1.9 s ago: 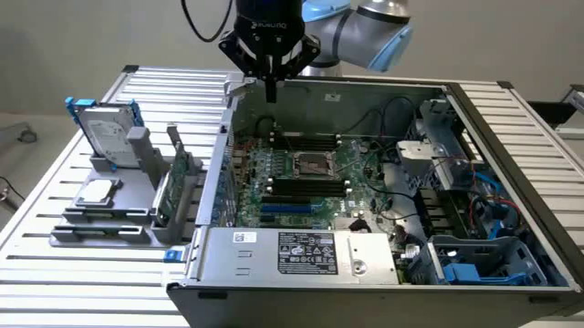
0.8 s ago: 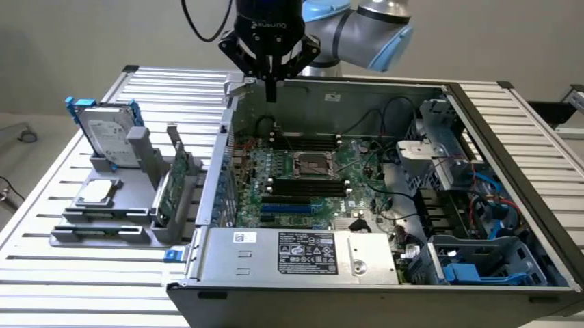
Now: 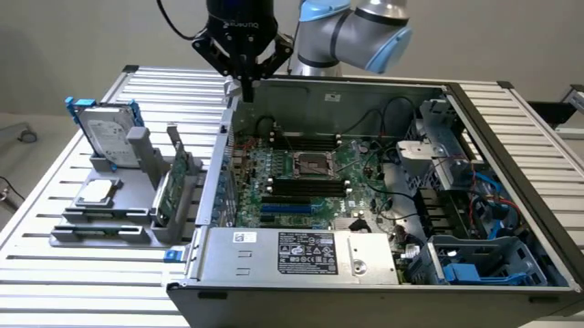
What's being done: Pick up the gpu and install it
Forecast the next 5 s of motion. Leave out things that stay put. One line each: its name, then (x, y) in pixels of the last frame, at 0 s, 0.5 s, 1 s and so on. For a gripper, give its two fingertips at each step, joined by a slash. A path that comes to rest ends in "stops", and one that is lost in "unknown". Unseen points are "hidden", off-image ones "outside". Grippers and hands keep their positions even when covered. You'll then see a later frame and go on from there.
gripper: (249, 98)/(248, 98) (233, 99)/(233, 98) (218, 99)/(217, 99) (203, 100)/(202, 100) (187, 102)/(187, 102) (172, 104)/(172, 104) (157, 107)/(157, 107) (151, 110)/(151, 110) (149, 114)/(149, 114) stops

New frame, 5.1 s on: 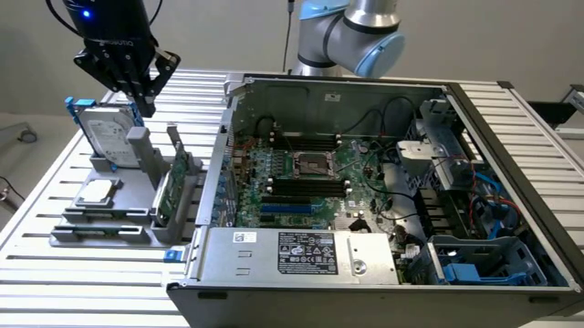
gripper: (149, 115)/(149, 115) (150, 115)/(148, 115) (157, 115)/(142, 114) (158, 117)/(140, 116) (159, 122)/(141, 121) (160, 127)/(143, 126) (161, 133)/(144, 132) (162, 139)/(145, 138) (163, 145)/(146, 144) (164, 150)/(147, 150) (165, 155)/(148, 155)

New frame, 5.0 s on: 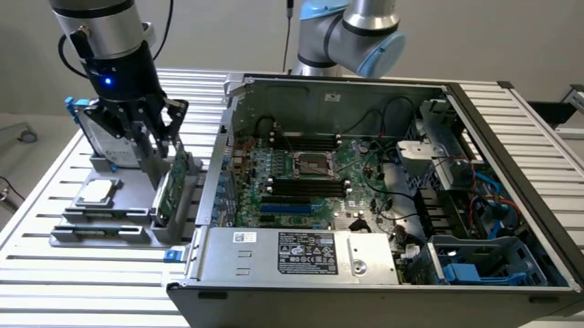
gripper: (165, 155)/(148, 155) (166, 160)/(149, 160) (167, 165)/(150, 165) (168, 169)/(152, 170) (170, 172)/(153, 174) (171, 176)/(155, 177) (172, 179)/(156, 181) stops

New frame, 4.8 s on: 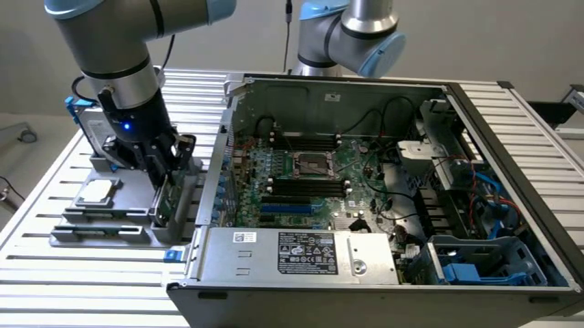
green graphics card: (171, 187) (171, 187) (171, 187) (171, 187) (171, 187) (171, 187) (168, 182) (165, 178) (161, 170) (156, 161) (157, 151)
gripper: (174, 182)/(159, 182) (174, 182)/(159, 182) (174, 182)/(161, 182) (172, 182)/(162, 182) (172, 182)/(162, 182) (172, 182)/(162, 182) (170, 177)/(160, 177) (167, 168)/(157, 168) (164, 159)/(153, 159) (160, 148)/(149, 148) (160, 137)/(148, 138)

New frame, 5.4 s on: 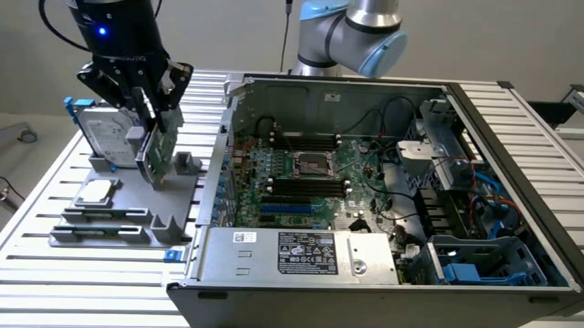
green graphics card: (160, 143) (167, 133) (175, 123) (186, 114) (199, 109) (213, 109) (228, 113) (248, 119) (266, 124) (285, 128) (299, 132)
gripper: (164, 129)/(152, 129) (171, 117)/(158, 117) (178, 104)/(165, 103) (190, 92)/(177, 92) (206, 91)/(192, 91) (222, 92)/(208, 92) (238, 95)/(225, 95) (256, 101)/(243, 101) (273, 107)/(261, 106) (290, 113)/(278, 112) (306, 117)/(294, 117)

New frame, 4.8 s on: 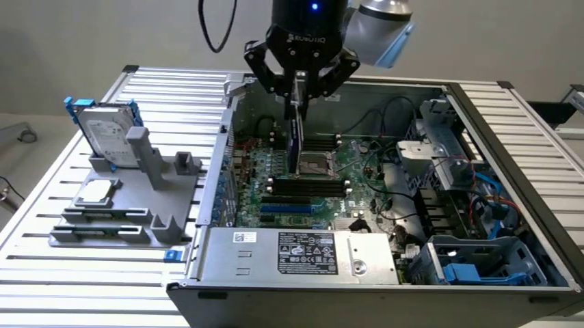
green graphics card: (297, 131) (304, 134) (307, 135) (307, 135) (307, 135) (307, 135) (307, 136) (307, 137) (307, 139) stops
gripper: (300, 115)/(287, 115) (310, 119)/(298, 119) (310, 119)/(298, 119) (310, 119)/(298, 119) (310, 119)/(298, 119) (310, 119)/(298, 119) (310, 120)/(298, 120) (309, 121)/(298, 122) (309, 123)/(298, 124) (308, 125)/(297, 127) (308, 127)/(297, 130)

